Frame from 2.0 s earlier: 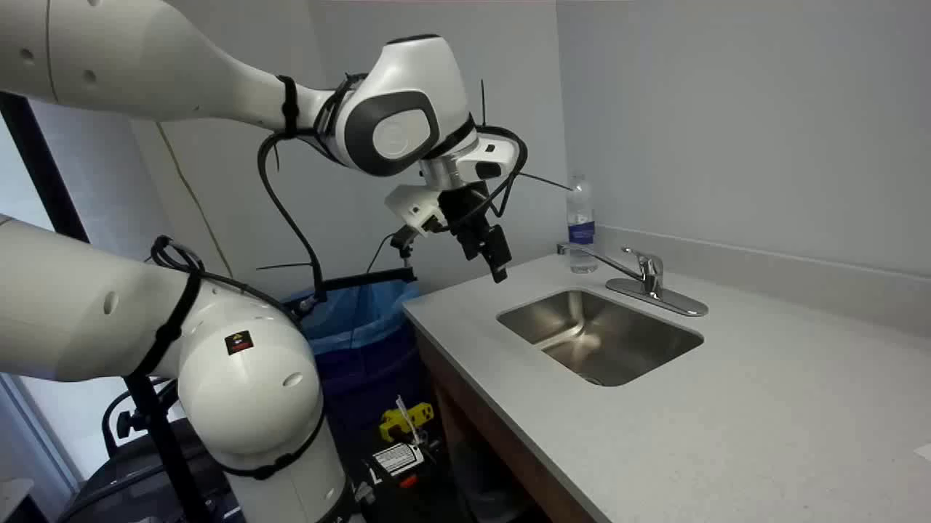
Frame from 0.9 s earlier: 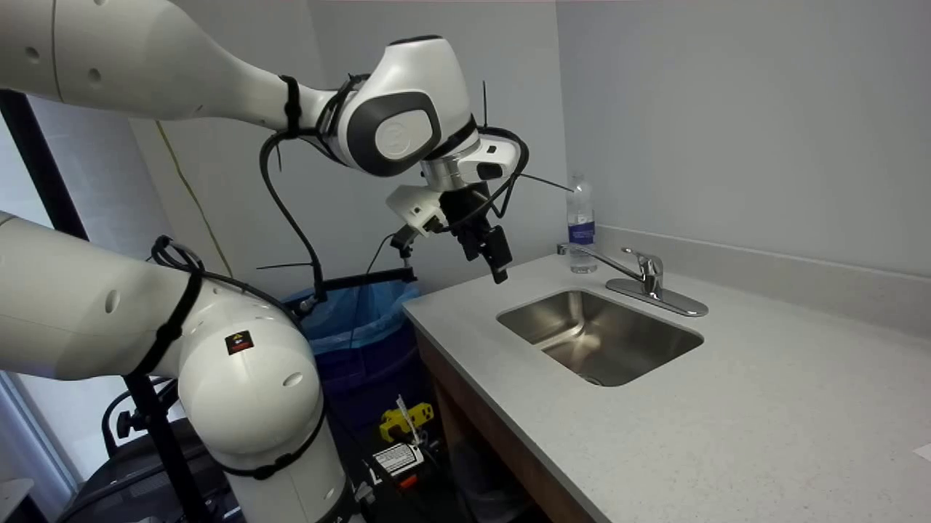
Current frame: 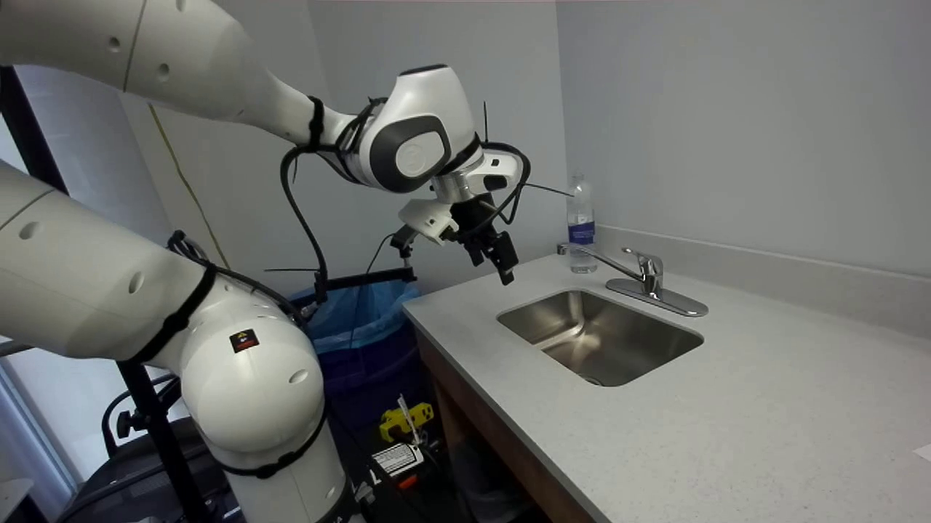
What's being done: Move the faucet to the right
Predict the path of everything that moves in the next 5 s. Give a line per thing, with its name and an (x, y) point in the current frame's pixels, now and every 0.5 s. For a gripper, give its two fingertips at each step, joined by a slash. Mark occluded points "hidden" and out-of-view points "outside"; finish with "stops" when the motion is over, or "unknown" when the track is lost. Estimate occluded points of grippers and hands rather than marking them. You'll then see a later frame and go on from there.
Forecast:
gripper: (507, 280)/(480, 263) (517, 294)/(489, 279) (519, 294)/(491, 279) (521, 289)/(493, 276) (535, 270)/(506, 258) (562, 260)/(533, 249) (565, 257)/(536, 246) (566, 256)/(536, 247) (573, 246)/(542, 238) (572, 241)/(542, 234) (579, 253)/(549, 245)

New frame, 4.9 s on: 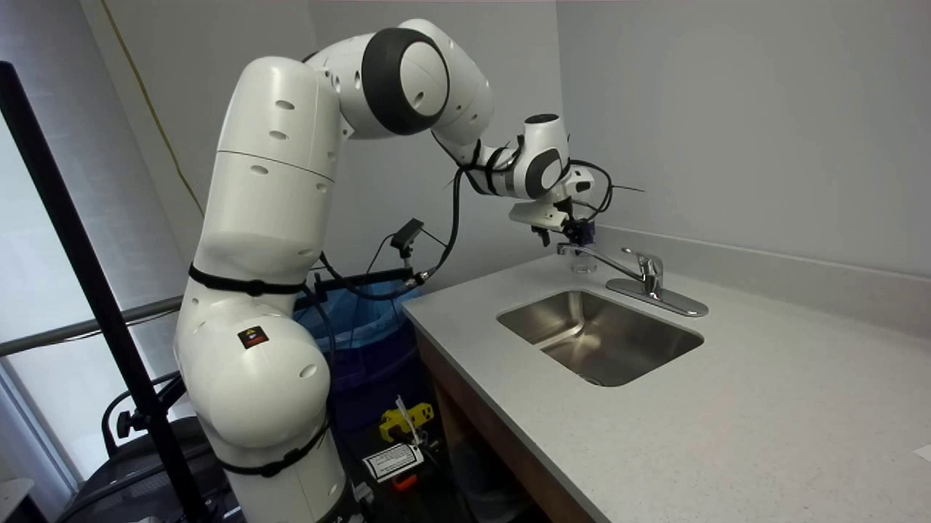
chrome faucet spout: (601, 260) (601, 260) (601, 260) (606, 264) (619, 267) (635, 270) (656, 273) (672, 272) (681, 270) (692, 269) (695, 269)
gripper: (577, 252)/(548, 244) (581, 254)/(552, 247) (576, 252)/(546, 245) (580, 258)/(548, 254) (601, 269)/(568, 266) (629, 279)/(596, 278) (656, 283)/(624, 280) (675, 282)/(644, 279) (686, 280)/(655, 277) (696, 271)/(665, 268) (698, 260)/(666, 259)

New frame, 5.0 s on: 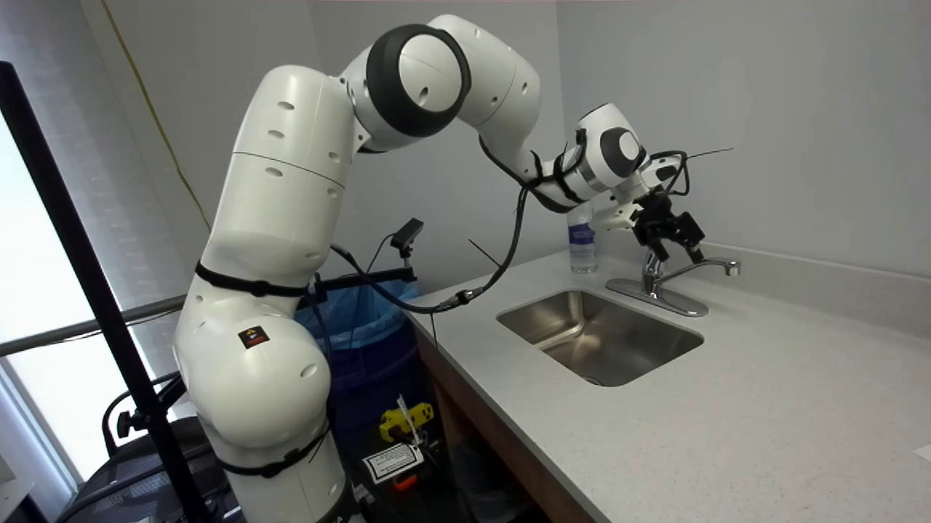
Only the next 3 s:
gripper: (698, 260)/(666, 259) (692, 256)/(661, 255) (680, 249)/(649, 247) (646, 220)/(617, 218) (620, 207)/(591, 203) (605, 197)/(577, 194) (599, 195)/(570, 192)

